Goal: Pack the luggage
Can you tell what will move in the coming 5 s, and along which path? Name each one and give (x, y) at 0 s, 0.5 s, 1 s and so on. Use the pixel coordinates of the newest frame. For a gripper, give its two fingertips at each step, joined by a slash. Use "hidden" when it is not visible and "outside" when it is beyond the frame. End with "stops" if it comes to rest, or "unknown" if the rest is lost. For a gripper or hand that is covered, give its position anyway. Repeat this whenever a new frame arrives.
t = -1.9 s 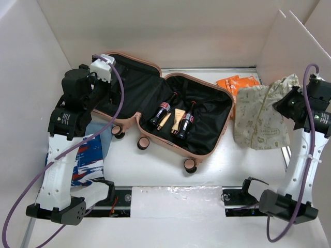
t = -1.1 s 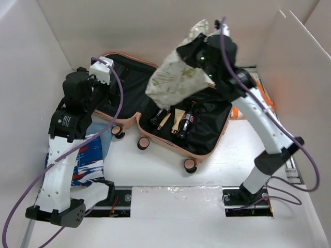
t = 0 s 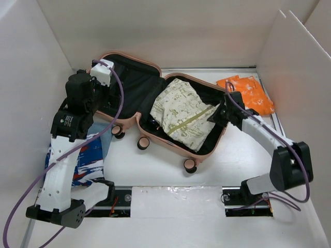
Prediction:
robot's left gripper: (94, 86)/(118, 93) (95, 86)/(119, 94) (144, 95)/(158, 108) (156, 92)/(169, 103) (157, 93)/(158, 93) (159, 102)/(167, 108) (159, 104)/(170, 111) (158, 104)/(169, 111) (157, 106)/(168, 113) (156, 106)/(168, 112) (154, 104)/(166, 110)
robot's right gripper: (208, 120)/(209, 120) (203, 103)/(219, 105) (220, 96)/(225, 96) (206, 114)/(213, 115) (196, 104)/(199, 104) (197, 98)/(204, 99) (227, 79)/(240, 82) (246, 108)/(256, 119) (245, 102)/(251, 115) (247, 108)/(248, 109) (250, 111)/(250, 112)

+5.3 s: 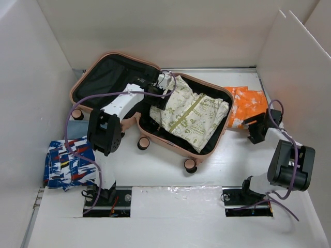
orange and white garment: (246, 107) (248, 109) (249, 110) (248, 109) (247, 112) (248, 115) (248, 115) (250, 113) (254, 110) (254, 98) (218, 73)
robot's left gripper: (152, 103)/(164, 109) (152, 100)/(164, 106) (152, 98)/(164, 104) (151, 98)/(163, 104) (148, 98)/(161, 104) (149, 98)/(161, 104) (148, 98)/(161, 104) (147, 98)/(160, 104) (145, 97)/(158, 103) (145, 97)/(157, 103) (137, 93)/(150, 98)
robot's right gripper: (244, 122)/(249, 136) (257, 120)/(271, 131) (259, 117)/(275, 123) (254, 117)/(266, 122) (255, 121)/(256, 121) (249, 127)/(263, 135) (251, 128)/(264, 136) (252, 127)/(254, 129) (257, 116)/(259, 117) (264, 95)/(266, 97) (244, 61)/(245, 62)

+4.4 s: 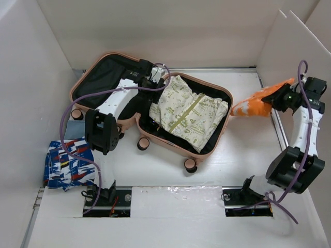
orange and white garment: (260, 102) (224, 77) (193, 62) (186, 88) (181, 110) stops
robot's left gripper: (145, 97)/(158, 103) (141, 96)/(154, 102) (127, 88)/(141, 93) (122, 95)/(137, 99) (153, 97)/(165, 108) (164, 104)/(169, 107) (163, 105)/(165, 106) (155, 100)/(165, 105) (116, 83)/(136, 91) (68, 137)/(91, 136) (67, 148)/(90, 147)
robot's right gripper: (263, 99)/(264, 100) (256, 70)/(258, 72) (188, 70)/(190, 71) (181, 120)/(183, 121) (190, 117)/(201, 122) (196, 117)/(198, 118) (197, 112)/(197, 112) (198, 96)/(203, 96) (188, 106)/(189, 106) (158, 103)/(173, 97) (119, 136)/(131, 128)

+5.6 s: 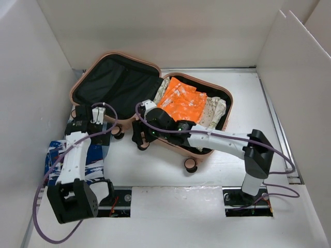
blue, white and red patterned garment: (74, 163) (74, 163) (71, 162) (77, 159) (83, 155) (84, 158) (82, 159) (89, 150) (113, 126) (160, 110) (175, 105)
plain grey-blue folded cloth: (89, 139) (89, 139) (85, 139) (88, 138) (91, 136) (93, 139) (93, 140) (94, 136) (96, 135) (95, 137) (94, 137)
robot's left gripper: (86, 141)/(106, 143) (83, 144)/(103, 148) (88, 148)/(93, 149) (88, 140)/(91, 141) (91, 131)/(95, 132) (93, 141)/(106, 144) (98, 149)/(100, 149) (92, 141)/(94, 142) (118, 104)/(121, 104) (184, 98)/(186, 99) (198, 102)/(211, 111)
robot's right gripper: (132, 139)/(145, 132) (145, 138)/(158, 133) (148, 136)/(161, 131) (152, 136)/(166, 130) (154, 131)/(168, 126) (155, 130)/(170, 125) (157, 130)/(172, 125) (158, 130)/(173, 125) (178, 119)/(194, 117) (215, 113)/(231, 113) (223, 119)/(239, 119)

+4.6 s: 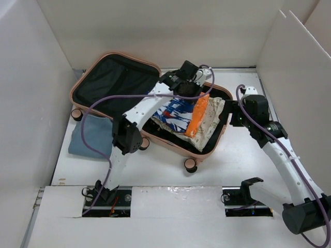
blue, white and red patterned garment: (172, 107) (176, 104) (176, 104) (176, 104) (179, 105) (186, 105) stops
robot's left gripper: (193, 101)/(195, 102) (201, 100)/(215, 110) (139, 65)/(158, 69) (86, 115)/(107, 116) (69, 143)/(91, 140) (44, 147)/(64, 136) (57, 151)/(72, 139) (62, 151)/(79, 145) (76, 148)/(81, 147) (78, 149)/(80, 149) (70, 140)/(72, 139)
robot's right gripper: (219, 116)/(235, 116) (221, 118)/(236, 118) (198, 106)/(211, 108) (199, 106)/(200, 106) (204, 105)/(206, 106) (206, 106)/(219, 106) (205, 102)/(220, 99) (202, 105)/(217, 102) (203, 104)/(220, 101) (207, 99)/(224, 97) (191, 107)/(208, 102)

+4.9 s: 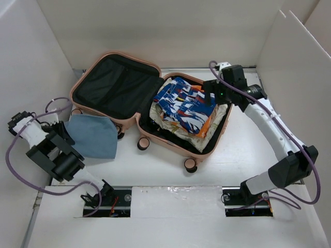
plain grey-blue folded cloth: (91, 136) (82, 122) (116, 87) (162, 72) (202, 91) (179, 121) (179, 121) (179, 122) (180, 123) (181, 112) (183, 114)
robot's left gripper: (72, 143)/(74, 143) (72, 118)/(74, 118) (102, 79)/(105, 79) (153, 61)/(155, 62) (191, 77)/(192, 78) (161, 122)/(162, 123) (158, 122)/(162, 124) (160, 102)/(168, 108) (171, 101)/(171, 101) (170, 89)/(171, 90) (164, 91)/(171, 93)
robot's right gripper: (204, 101)/(222, 98) (160, 123)/(175, 114) (163, 116)/(178, 109) (209, 114)/(227, 113) (234, 125)/(254, 130) (225, 124)/(245, 126) (198, 120)/(215, 119) (191, 122)/(201, 122) (196, 117)/(198, 117) (200, 110)/(202, 110) (207, 100)/(223, 100)

